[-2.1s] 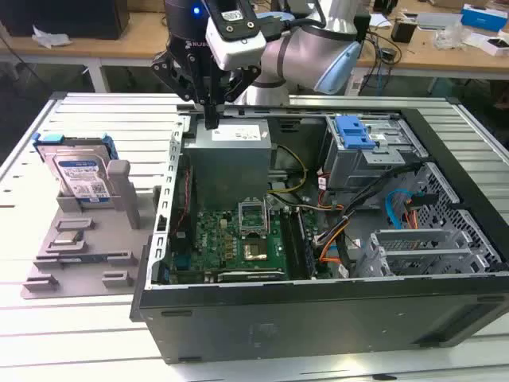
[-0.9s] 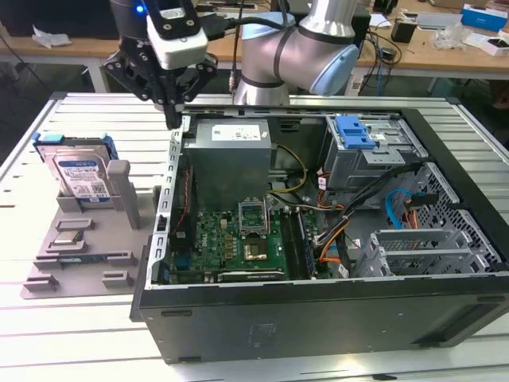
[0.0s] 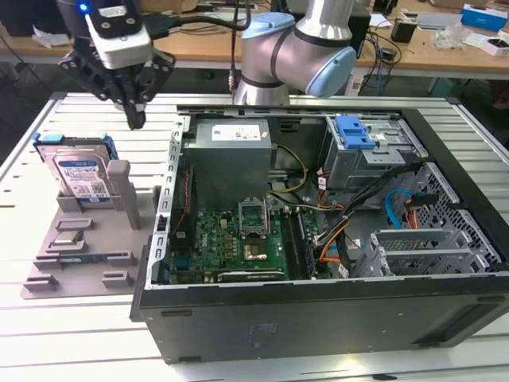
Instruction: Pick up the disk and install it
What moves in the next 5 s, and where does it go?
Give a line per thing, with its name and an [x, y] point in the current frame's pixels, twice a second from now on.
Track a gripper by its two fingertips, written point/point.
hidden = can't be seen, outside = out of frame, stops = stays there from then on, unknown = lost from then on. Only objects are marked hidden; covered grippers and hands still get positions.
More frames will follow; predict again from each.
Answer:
black two-finger gripper: [134, 129]/[139, 128] [114, 129]/[119, 128] [94, 128]/[99, 127] [77, 128]/[82, 127] [58, 128]/[64, 127] [37, 128]/[42, 127] [23, 129]/[29, 128] [15, 130]/[20, 128] stops

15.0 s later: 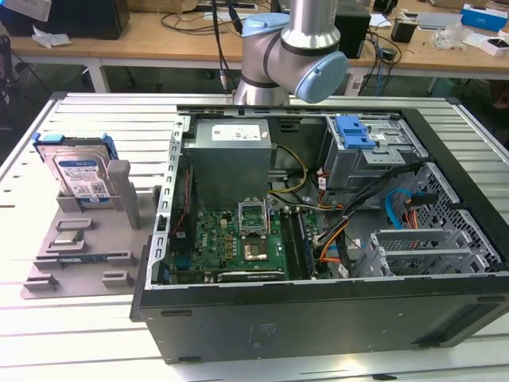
black two-finger gripper: [7, 129]/[10, 125] [8, 132]/[17, 119] [10, 132]/[23, 115] [19, 135]/[32, 119] [29, 139]/[41, 123] [39, 142]/[50, 127] [48, 145]/[59, 130] [54, 147]/[64, 132] [59, 152]/[68, 137] [62, 158]/[72, 143] [65, 162]/[73, 148]

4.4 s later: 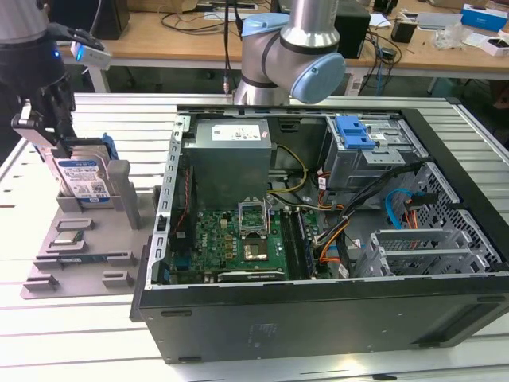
hard disk in blue caddy: [82, 171] [82, 171] [82, 171] [82, 171] [82, 171] [82, 171] [82, 171] [81, 168] [79, 160] [76, 151] [73, 142]
black two-finger gripper: [62, 158]/[72, 142] [64, 161]/[73, 147] [66, 165]/[74, 152] [68, 167]/[75, 155] [68, 167]/[74, 156] [68, 167]/[73, 157] [68, 167]/[73, 158] [66, 164]/[71, 155] [63, 155]/[68, 146] [59, 145]/[64, 136] [54, 135]/[60, 126]

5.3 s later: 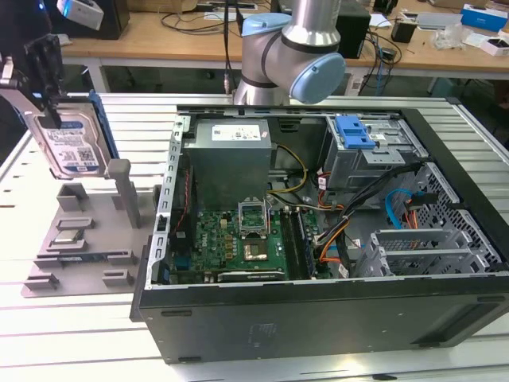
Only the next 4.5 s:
hard disk in blue caddy: [71, 136] [68, 128] [66, 122] [64, 117] [61, 109] [57, 100] [53, 91] [50, 82] [46, 73] [43, 65]
black two-finger gripper: [51, 128]/[56, 119] [47, 119]/[53, 111] [43, 112]/[50, 104] [41, 107]/[47, 99] [37, 98]/[43, 90] [32, 89]/[39, 81] [28, 78]/[34, 71] [23, 69]/[30, 61] [19, 59]/[26, 51] [15, 50]/[22, 43]

